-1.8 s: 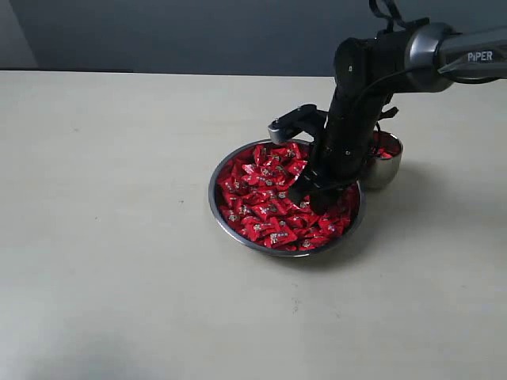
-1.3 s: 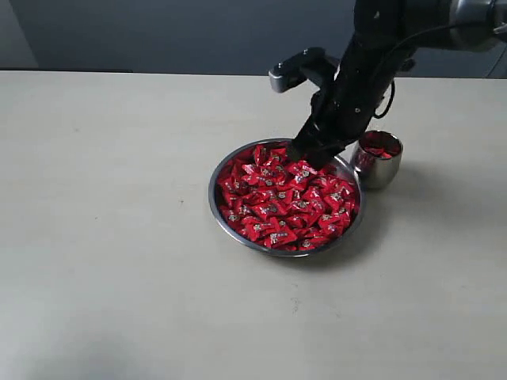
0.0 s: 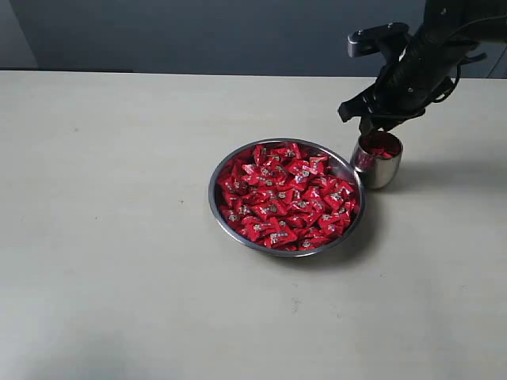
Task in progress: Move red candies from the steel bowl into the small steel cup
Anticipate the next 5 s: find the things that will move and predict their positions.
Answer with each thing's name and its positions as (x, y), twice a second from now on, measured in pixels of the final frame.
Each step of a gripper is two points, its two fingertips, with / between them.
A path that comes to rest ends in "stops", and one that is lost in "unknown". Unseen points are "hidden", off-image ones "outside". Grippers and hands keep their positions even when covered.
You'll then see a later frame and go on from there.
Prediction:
robot's right gripper: (362, 134)/(383, 128) (319, 121)/(341, 118) (306, 154)/(328, 154) (302, 165)/(323, 166) (295, 164)/(316, 164) (292, 146)/(314, 145) (294, 157)/(317, 155) (285, 171)/(308, 170) (282, 170)/(305, 172) (289, 166)/(312, 174) (279, 171)/(301, 180)

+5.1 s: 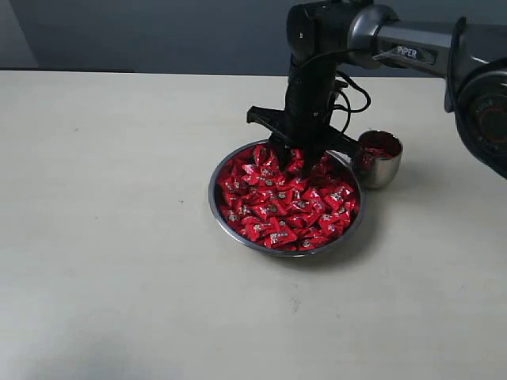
red wrapped candy: (296, 164) (295, 164) (298, 166) (299, 168) (299, 167) (301, 165) (299, 168) hidden (325, 107) (383, 84) (397, 137)
robot's right gripper: (282, 170)/(304, 179) (283, 170)/(304, 179) (291, 167)/(313, 176) (292, 166)/(314, 174) (290, 162)/(311, 171) (290, 179)/(311, 187) (289, 179)/(309, 188) (294, 163)/(303, 167) (307, 108)/(318, 111) (374, 69)/(386, 69) (387, 139)/(398, 138)

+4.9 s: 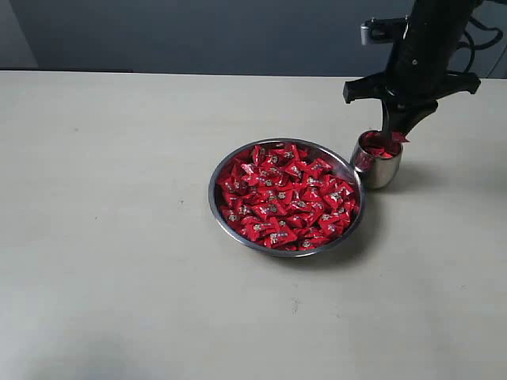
red wrapped candy: (398, 137) (390, 135) (384, 144) (383, 150) stops
robot's right gripper: (386, 135)/(397, 133) (380, 133)/(390, 132) (373, 144)/(383, 143) (368, 142)/(392, 139) (338, 107)/(363, 109) (310, 142)/(330, 147) (283, 131)/(302, 141) (296, 145)/(317, 156) (297, 105)/(319, 115) (301, 136)/(321, 145) (298, 153)/(317, 163)

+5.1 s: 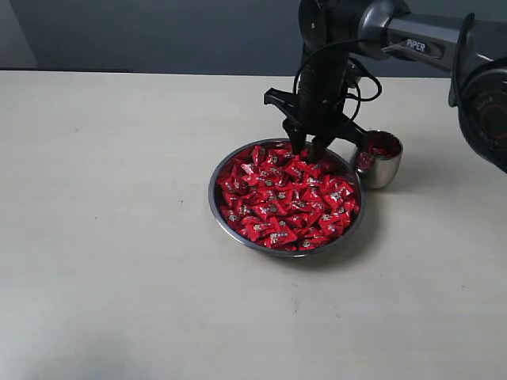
red wrapped candy: (318, 168) (321, 166) (312, 169) (314, 168) (314, 167) (313, 169) (311, 170) (311, 170) (311, 170) (309, 174) (306, 167)
robot's right gripper: (298, 153)/(317, 163) (316, 171)/(335, 180) (304, 162)/(323, 171) (307, 171)/(327, 180) (305, 169)/(325, 178) (305, 169)/(325, 178) (298, 159)/(317, 168) (299, 167)/(318, 176) (302, 164)/(321, 172) (296, 173)/(316, 181) (300, 173)/(311, 178)

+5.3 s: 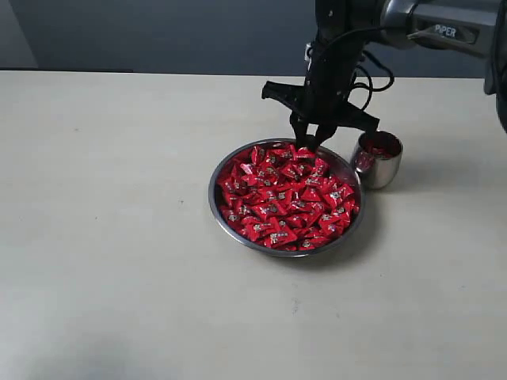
red wrapped candy: (305, 154) (335, 121) (358, 127) (379, 138) (381, 142) (379, 145) stops
robot's right gripper: (300, 147)/(312, 151) (323, 116)/(338, 116) (381, 89)/(395, 90) (379, 138)/(393, 138) (373, 131)/(386, 131) (370, 132)/(389, 131) (370, 124)/(390, 124) (309, 120)/(327, 121) (284, 169)/(300, 165) (258, 192)/(274, 185) (263, 203)/(279, 196)

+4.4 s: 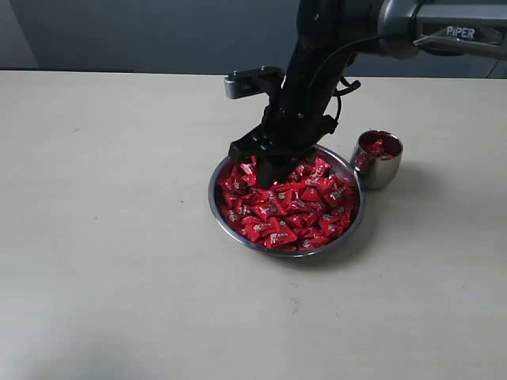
red wrapped candy: (266, 209) (266, 209) (266, 209) (266, 209) (266, 210) (267, 213) (267, 214) (268, 214) (302, 155) (359, 109) (381, 119)
robot's right gripper: (258, 187)/(274, 180) (265, 202)/(281, 195) (259, 205)/(281, 196) (244, 203)/(270, 191) (250, 212)/(276, 198) (252, 222)/(272, 210) (255, 215)/(272, 204) (263, 214)/(269, 210) (273, 165)/(274, 164) (378, 100)/(379, 100) (379, 112)/(379, 112)

